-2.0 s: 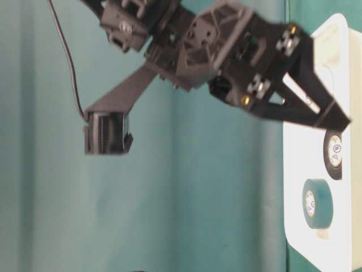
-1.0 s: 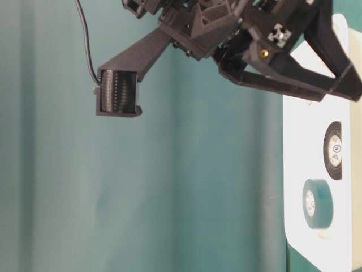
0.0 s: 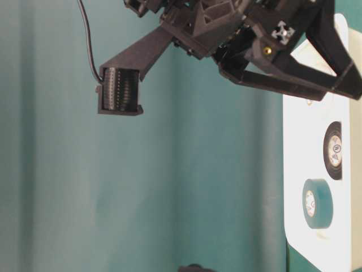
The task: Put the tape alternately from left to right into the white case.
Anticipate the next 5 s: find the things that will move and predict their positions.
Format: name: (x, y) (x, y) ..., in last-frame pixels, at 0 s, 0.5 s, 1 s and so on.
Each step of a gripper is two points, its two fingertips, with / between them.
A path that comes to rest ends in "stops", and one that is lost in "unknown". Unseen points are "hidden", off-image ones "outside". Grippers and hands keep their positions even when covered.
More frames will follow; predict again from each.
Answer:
yellow tape roll: hidden hidden hidden hidden hidden (359, 271) (345, 255) (330, 235) (314, 215) (314, 214) (337, 215)
left gripper: outside outside outside outside outside outside outside outside (312, 215)/(306, 213) (311, 214)/(305, 212) (316, 212)/(297, 212)
right gripper: (361, 94)/(325, 96) (361, 94)/(325, 96) (361, 94)/(325, 96) (361, 94)/(325, 96) (361, 94)/(325, 96) (361, 91)/(327, 93) (361, 90)/(329, 92) stops

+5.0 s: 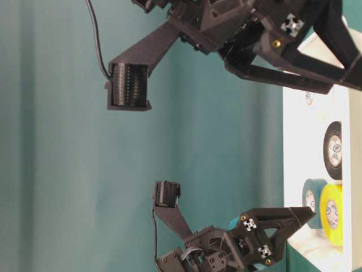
left gripper: (316, 212)/(298, 212) (313, 212)/(295, 212) (324, 238)/(303, 231) (335, 264)/(311, 249) (338, 270)/(312, 253) (338, 270)/(312, 253) (337, 268)/(313, 253) (339, 269)/(315, 254) (341, 270)/(316, 256) stops
right gripper: (361, 87)/(331, 90) (361, 87)/(331, 90) (361, 87)/(331, 90) (361, 87)/(331, 90) (361, 65)/(326, 72) (359, 18)/(325, 41) outside outside outside outside outside

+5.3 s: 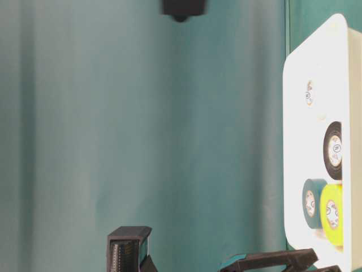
red tape roll: hidden (361, 8) (346, 34) (312, 57) (318, 70) (329, 82) (336, 87) stops
left gripper: (342, 271)/(318, 257) (343, 271)/(318, 257) (347, 271)/(322, 261) (349, 271)/(324, 263) (350, 271)/(325, 264) (351, 271)/(326, 265) (352, 271)/(327, 266) (353, 271)/(328, 266) (352, 271)/(327, 265) (355, 271)/(329, 265) (361, 270)/(353, 260)
right gripper: outside (361, 8)/(361, 12) (342, 38)/(332, 43) (307, 61)/(300, 61) (306, 72)/(298, 72) (310, 82)/(301, 81) (314, 85)/(301, 84) (318, 80)/(297, 80) (333, 56)/(305, 63) (349, 36)/(317, 50) (354, 32)/(320, 48)

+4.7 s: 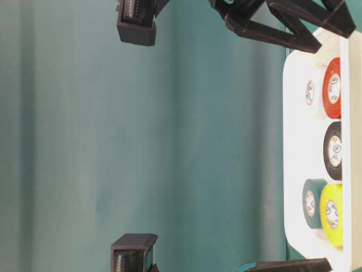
left gripper: (357, 271)/(331, 266) (361, 262)/(361, 252) (361, 227)/(361, 220) (361, 190)/(361, 186) outside outside outside outside (361, 172)/(361, 171) (337, 164)/(336, 164) (313, 155)/(310, 157)
right gripper: (354, 32)/(320, 48) (354, 32)/(320, 48) (355, 30)/(322, 47) (360, 25)/(326, 42) (361, 21)/(330, 39) stops

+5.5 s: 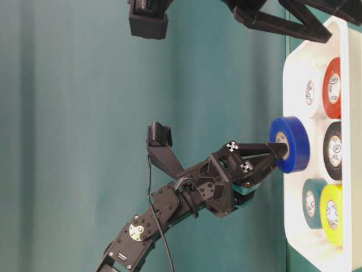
blue tape roll: (290, 145) (302, 145) (314, 144) (318, 144) stops
left gripper: (289, 147)/(284, 150) (288, 147)/(281, 157) (290, 144)/(280, 161) (298, 145)/(284, 163) (315, 159)/(297, 171) (330, 177)/(307, 182) (340, 192)/(314, 191) (350, 207)/(320, 200) (334, 233)/(307, 221) outside outside
right gripper: (361, 20)/(330, 38) (361, 20)/(330, 38) (361, 20)/(330, 38) (361, 20)/(330, 38) (361, 20)/(330, 38) (360, 20)/(328, 37) (357, 18)/(324, 36) (354, 17)/(320, 35) (327, 6)/(299, 20) outside outside

